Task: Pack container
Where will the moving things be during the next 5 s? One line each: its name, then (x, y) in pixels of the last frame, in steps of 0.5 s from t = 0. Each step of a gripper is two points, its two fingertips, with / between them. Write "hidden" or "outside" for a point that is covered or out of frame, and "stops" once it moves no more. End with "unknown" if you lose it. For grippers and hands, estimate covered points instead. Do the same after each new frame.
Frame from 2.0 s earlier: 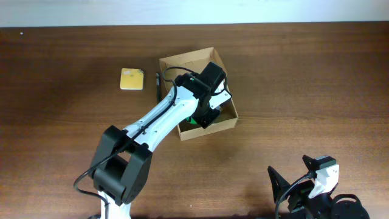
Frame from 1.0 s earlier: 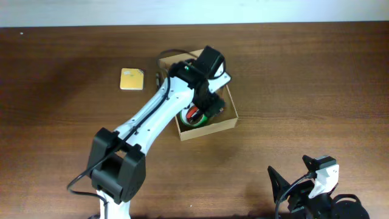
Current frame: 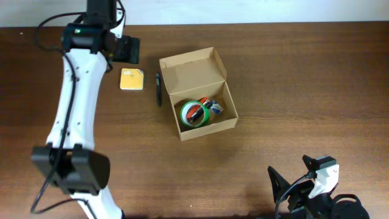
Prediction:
yellow sticky note pad: (132, 79) (132, 79) (132, 79) (132, 79) (132, 79) (131, 80) (130, 80) (128, 80) (126, 73) (124, 67) (149, 61)
robot's left gripper: (101, 49)/(134, 53) (115, 61)/(143, 66) (119, 65)/(146, 69) (123, 71)/(148, 76) (119, 73)/(144, 74) (122, 78)/(142, 79) (122, 78)/(142, 79) (121, 75)/(140, 76) (120, 76)/(138, 77) (119, 60)/(137, 61) (148, 51)/(164, 54)

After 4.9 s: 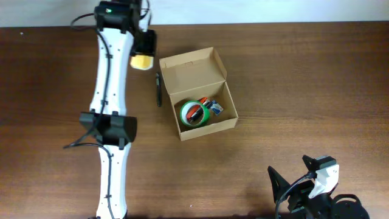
yellow sticky note pad: (142, 59) (175, 70) (200, 80) (206, 91) (212, 100) (215, 111) stops
robot's left gripper: (139, 51)/(156, 53) (176, 61)/(191, 65) (201, 70)/(214, 76) (213, 89)/(224, 95) (209, 86)/(225, 97) (204, 83)/(228, 98) (177, 59)/(207, 73) (109, 53)/(143, 51) (124, 88)/(152, 82) (133, 101)/(158, 91) (138, 102)/(162, 90)

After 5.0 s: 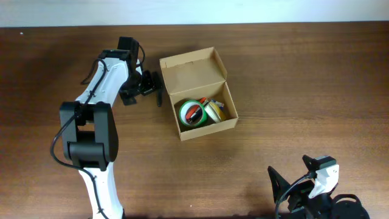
black pen: (159, 89) (159, 89) (159, 89) (159, 89) (155, 90) (150, 90) (148, 89) hidden hidden hidden (192, 110)
robot's left gripper: (138, 102)/(162, 90) (145, 97)/(169, 88) (142, 96)/(165, 88) (141, 98)/(164, 92) (144, 99)/(158, 97) (150, 98)/(151, 98) (149, 97)/(150, 97) (156, 83)/(156, 83) (187, 98)/(188, 98) (193, 107)/(193, 107) (192, 114)/(193, 115)

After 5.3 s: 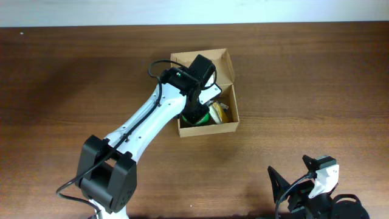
robot's left gripper: (191, 111)/(196, 116) (189, 107)/(200, 119) (192, 96)/(205, 108) (174, 80)/(198, 93) (150, 72)/(175, 77) (148, 64)/(149, 64) (155, 67)/(155, 67) (164, 85)/(164, 85) (170, 85)/(170, 85) (171, 81)/(171, 81) (178, 80)/(178, 80)
robot's right gripper: (269, 167)/(302, 157) (269, 167)/(302, 157) (270, 164)/(303, 154) (271, 136)/(309, 127) (247, 73)/(277, 63) (311, 44)/(311, 44) (285, 61)/(285, 61) (271, 67)/(271, 67) (256, 73)/(256, 73) (237, 73)/(237, 73) (231, 72)/(231, 72)

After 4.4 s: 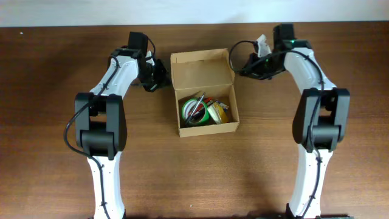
cardboard box with hinged lid: (205, 92) (205, 92) (205, 91) (205, 90) (206, 90) (206, 95) (207, 102) (207, 105) (207, 108) stops
robot's left gripper: (171, 82)/(171, 82) (176, 80)/(176, 80) (181, 76)/(181, 76) (182, 63)/(182, 63) (182, 58)/(182, 58) (181, 54)/(181, 54) (187, 64)/(187, 64) (174, 62)/(174, 62) (157, 62)/(157, 62) (155, 62)/(155, 62) (153, 62)/(156, 61)
robot's right gripper: (240, 73)/(240, 73) (232, 73)/(232, 73) (227, 69)/(227, 69) (225, 66)/(225, 66) (228, 62)/(228, 62) (234, 57)/(234, 57) (238, 75)/(238, 75) (221, 91)/(221, 91) (215, 96)/(215, 96) (213, 113)/(213, 113) (214, 114)/(214, 114)

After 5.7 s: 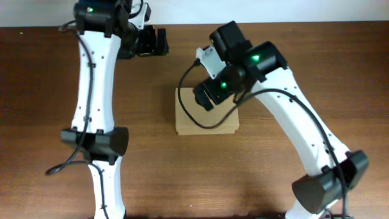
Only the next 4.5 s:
robot's left gripper: (138, 54)/(169, 50) (107, 44)/(148, 47) (104, 93)/(143, 97) (97, 153)/(136, 159) (100, 167)/(137, 173) (101, 149)/(137, 159) (99, 167)/(135, 174) (107, 170)/(139, 176) (98, 167)/(131, 168) (100, 166)/(132, 167)
robot's right gripper: (198, 102)/(222, 84) (252, 107)/(278, 84) (261, 139)/(287, 114) (259, 135)/(284, 111) (253, 128)/(275, 109) (247, 127)/(267, 114) (246, 128)/(265, 119) (261, 116)/(281, 109) (266, 112)/(288, 101) (273, 114)/(300, 97)

